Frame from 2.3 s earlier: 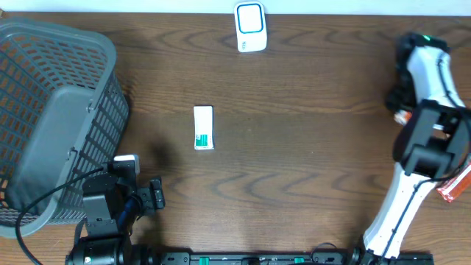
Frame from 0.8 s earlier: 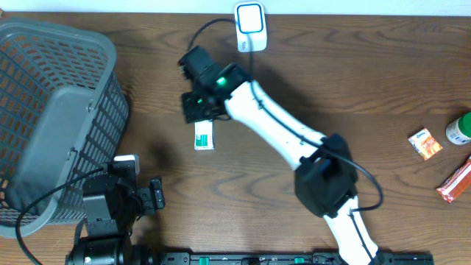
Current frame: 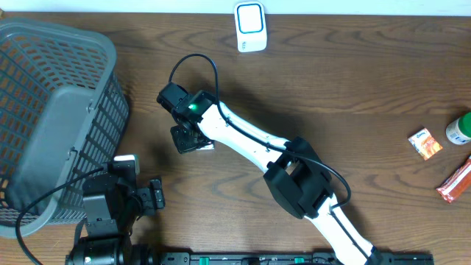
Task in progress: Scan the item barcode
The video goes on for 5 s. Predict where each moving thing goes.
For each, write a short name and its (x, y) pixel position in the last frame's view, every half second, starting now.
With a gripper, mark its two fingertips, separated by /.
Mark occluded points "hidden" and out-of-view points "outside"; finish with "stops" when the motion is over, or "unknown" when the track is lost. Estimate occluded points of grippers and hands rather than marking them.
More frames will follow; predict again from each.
white and green box: (204, 127) (208, 130) hidden hidden (216, 121) (216, 122) (219, 130) (219, 133) (219, 136) (220, 128) (233, 78)
robot's right gripper: (190, 145)/(190, 145) (213, 143)/(213, 143) (208, 156)/(234, 136) (224, 137)/(241, 109) (218, 135)/(231, 109) (223, 134)/(234, 116) (229, 139)/(234, 131) (226, 150)/(230, 143) (233, 148)/(235, 142) (230, 144)/(232, 138) (244, 88)/(249, 81)

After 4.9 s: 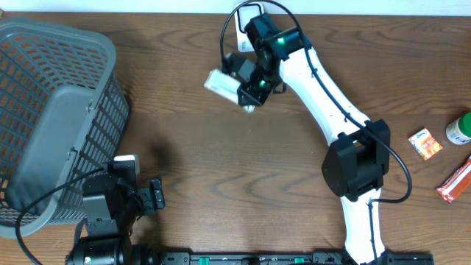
white and green box: (230, 91) (247, 26) (255, 23) (263, 20) hidden (370, 76) (397, 89) (425, 103) stops
robot's right gripper: (242, 99)/(247, 92) (254, 44)/(263, 35) (272, 14)/(280, 6) (278, 28)/(282, 21) (290, 43)/(294, 34) (342, 77)/(350, 71) (409, 98)/(427, 100) (410, 95)/(435, 106) (347, 48)/(383, 56) (319, 57)/(357, 57) (374, 47)/(432, 40)

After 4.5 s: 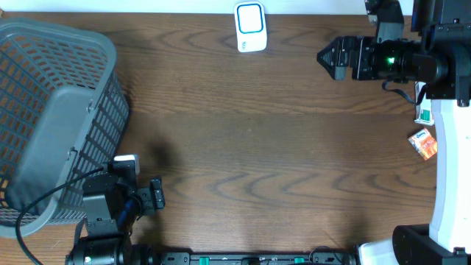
robot's left gripper: (125, 180)/(159, 178) (125, 180)/(159, 178) (125, 180)/(159, 178) (125, 181)/(159, 178) (125, 181)/(159, 178) (125, 181)/(159, 178) (125, 180)/(159, 178) (125, 180)/(159, 178) (116, 158)/(153, 158) (123, 149)/(158, 149) (121, 151)/(156, 150)
robot's right gripper: (319, 57)/(357, 57) (374, 47)/(432, 40) (410, 78)/outside (385, 110)/(437, 110) (365, 138)/(409, 137) (347, 144)/(385, 146) (343, 148)/(380, 151) stops

